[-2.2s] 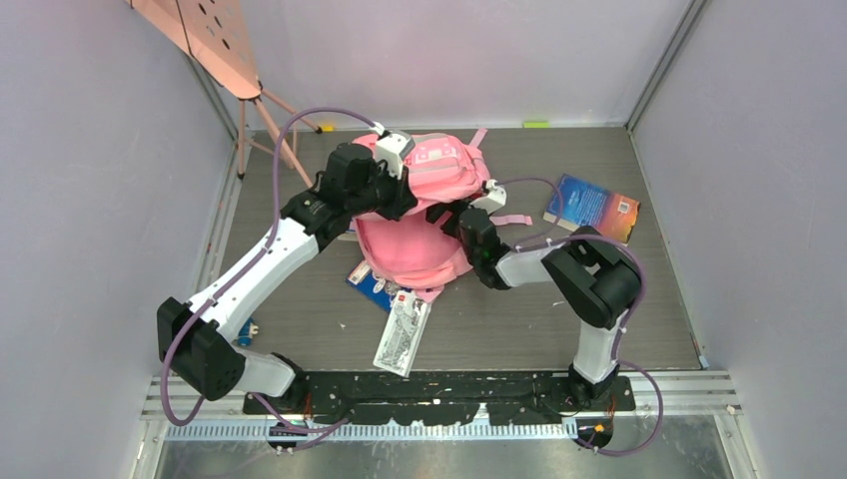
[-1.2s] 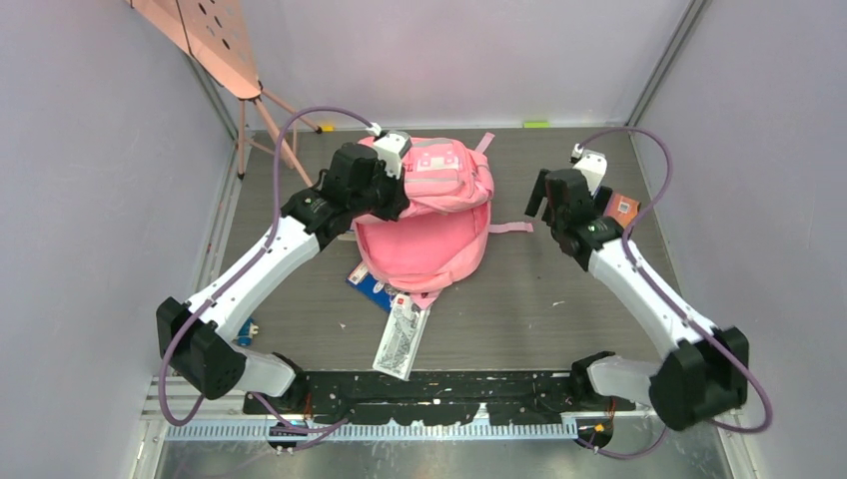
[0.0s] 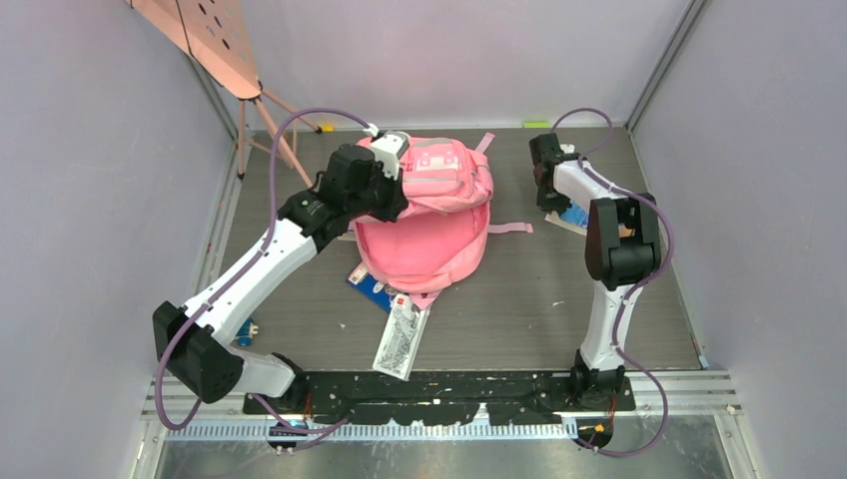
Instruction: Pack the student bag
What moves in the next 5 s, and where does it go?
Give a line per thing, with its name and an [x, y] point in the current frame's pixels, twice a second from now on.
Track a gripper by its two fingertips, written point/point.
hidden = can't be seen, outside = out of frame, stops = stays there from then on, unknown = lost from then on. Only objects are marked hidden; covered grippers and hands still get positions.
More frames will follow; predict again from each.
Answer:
blue and orange book: [592, 214] [583, 217] [536, 210] [476, 200] [427, 202] [406, 224] [401, 224] [400, 225] [395, 228] [389, 229] [387, 234]
robot's left gripper: [405, 201]/[406, 202] [396, 198]/[414, 205] [400, 194]/[432, 213] [424, 210]/[451, 223] [373, 200]/[407, 207] [350, 244]/[381, 234] [345, 255]/[371, 238] [353, 244]/[368, 227] [348, 238]/[359, 224] [346, 226]/[350, 223] [351, 220]/[355, 220]
robot's right gripper: [556, 213]/[560, 214] [559, 215]/[564, 216] [564, 178]/[570, 180] [512, 152]/[518, 154] [432, 159]/[437, 159] [382, 182]/[418, 175] [423, 183]/[451, 176] [410, 205]/[432, 197] [405, 217]/[416, 213] [402, 226]/[419, 221] [415, 204]/[432, 196]

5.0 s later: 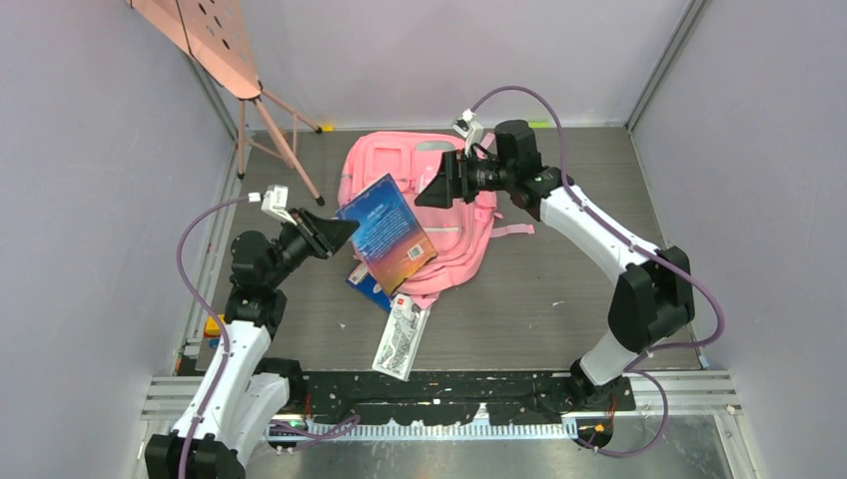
blue and orange book: [386, 234] [394, 230] [438, 213] [491, 201] [539, 214] [545, 219] [545, 220] [545, 221] [540, 227] [506, 258] [453, 283]
robot's left gripper: [351, 221]/[355, 221] [357, 211]/[360, 213] [357, 208]/[362, 211] [377, 220]/[403, 235] [407, 255]/[423, 272] [407, 260]/[421, 276] [405, 260]/[416, 271] [409, 264]/[419, 275] [415, 270]/[416, 271] [419, 213]/[420, 214] [413, 206]/[414, 207]
robot's right gripper: [415, 204]/[432, 196] [415, 225]/[427, 215] [404, 236]/[407, 233] [498, 198]/[508, 200] [539, 216]/[551, 218] [540, 220]/[552, 222] [540, 220]/[552, 223] [539, 222]/[551, 224] [538, 227]/[549, 229] [505, 260]/[514, 263] [434, 295]/[441, 297]

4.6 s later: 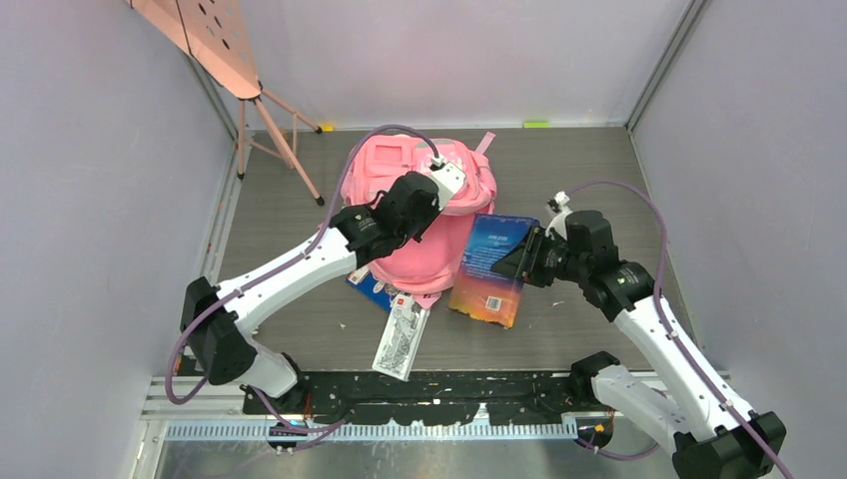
blue and orange book: [492, 270] [437, 288] [439, 250] [452, 232] [453, 219] hidden hidden hidden hidden hidden hidden
robot's left gripper: [418, 211]/[419, 211] [414, 207]/[416, 208] [419, 214]/[421, 214] [428, 216]/[429, 217] stops
robot's right gripper: [492, 268]/[500, 272] [429, 295]/[436, 298] [439, 243]/[446, 248] [450, 218]/[455, 224] [444, 201]/[448, 206] [439, 183]/[443, 188] [438, 176]/[442, 182] [451, 189]/[464, 203] [452, 197]/[460, 205] [441, 181]/[449, 189] [447, 202]/[470, 212]

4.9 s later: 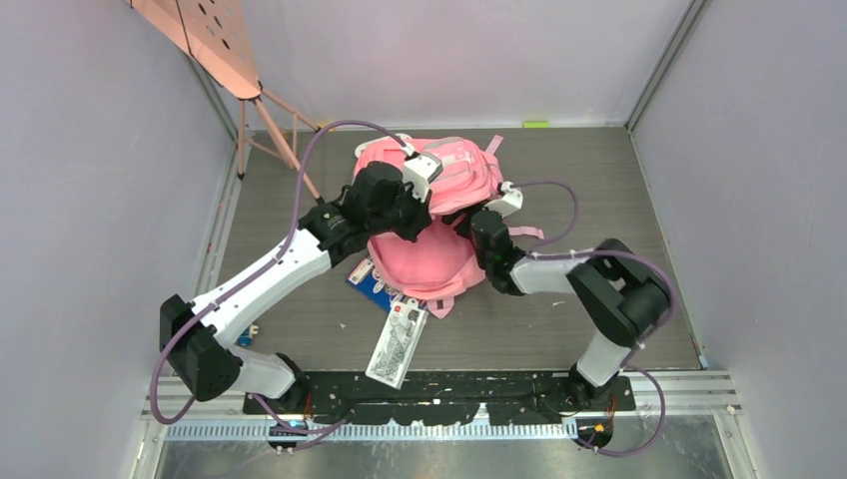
pink backpack: [429, 214] [455, 222] [471, 222] [479, 215] [502, 199] stops
robot's left gripper: [429, 219]/[431, 220] [439, 222]/[440, 223] [434, 223]/[435, 224] [445, 223]/[446, 224] [480, 231]/[482, 232] [415, 216]/[451, 232] [345, 269]/[381, 262] [348, 289]/[379, 276] [360, 288]/[381, 275] stops
robot's right gripper: [447, 201]/[469, 211] [465, 242]/[495, 245] [464, 263]/[494, 257] [486, 244]/[523, 241] [499, 244]/[537, 243] [467, 256]/[500, 249] [409, 265]/[435, 254] [403, 265]/[427, 256] [395, 266]/[415, 262] [394, 257]/[408, 258] [391, 247]/[393, 248]

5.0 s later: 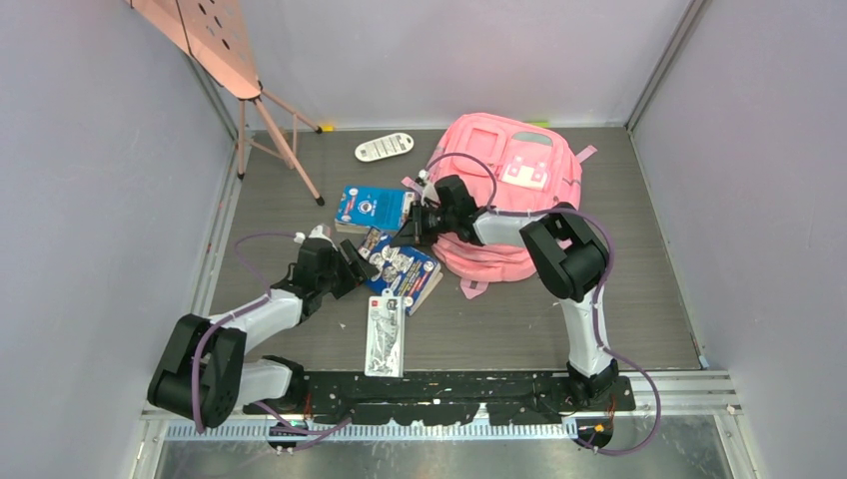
dark blue cartoon book: [398, 271] [407, 243] [410, 217] [406, 213] [402, 223] [397, 236] [400, 237] [422, 222] [546, 215] [577, 234] [567, 250]
robot's left gripper: [360, 281]/[378, 270] [351, 261]/[380, 250] [360, 243]/[386, 238] [382, 226]/[396, 221] [390, 219]/[392, 219] [389, 235]/[391, 238] [390, 237]/[391, 243] [379, 218]/[394, 235] [420, 250]/[444, 271] [452, 233]/[473, 259] [470, 243]/[474, 250]
robot's right gripper: [391, 247]/[392, 247] [402, 229]/[405, 229] [422, 188]/[425, 188] [421, 183]/[423, 182] [421, 192]/[423, 190] [419, 230]/[436, 214] [410, 251]/[415, 232] [420, 233]/[424, 228] [541, 211]/[551, 215] [569, 235]/[580, 239] [559, 246]/[569, 251]

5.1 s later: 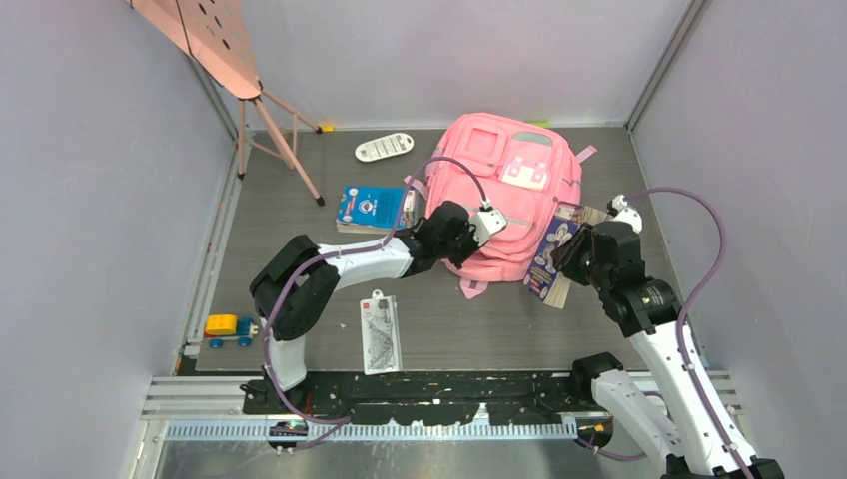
pink backpack: [503, 197] [503, 198] [503, 209] [502, 230] [502, 242] stops
dark blue cartoon book: [564, 254] [539, 275] [522, 280] [521, 250] [523, 230] hidden hidden hidden hidden hidden hidden
robot's left gripper: [474, 247]/[475, 248] [482, 214]/[483, 215] [497, 203]/[498, 204] [514, 224]/[516, 225] [516, 225]/[517, 226] [521, 225]/[522, 226] [518, 222]/[519, 223] [515, 225]/[516, 226] stops
robot's right gripper: [554, 253]/[564, 258] [533, 275]/[541, 280] [516, 281]/[522, 287] [524, 233]/[527, 240] [520, 219]/[523, 226] [511, 200]/[515, 208] [514, 201]/[529, 224] [516, 214]/[529, 231] [513, 223]/[524, 238] [509, 212]/[515, 220] [511, 215]/[523, 228]

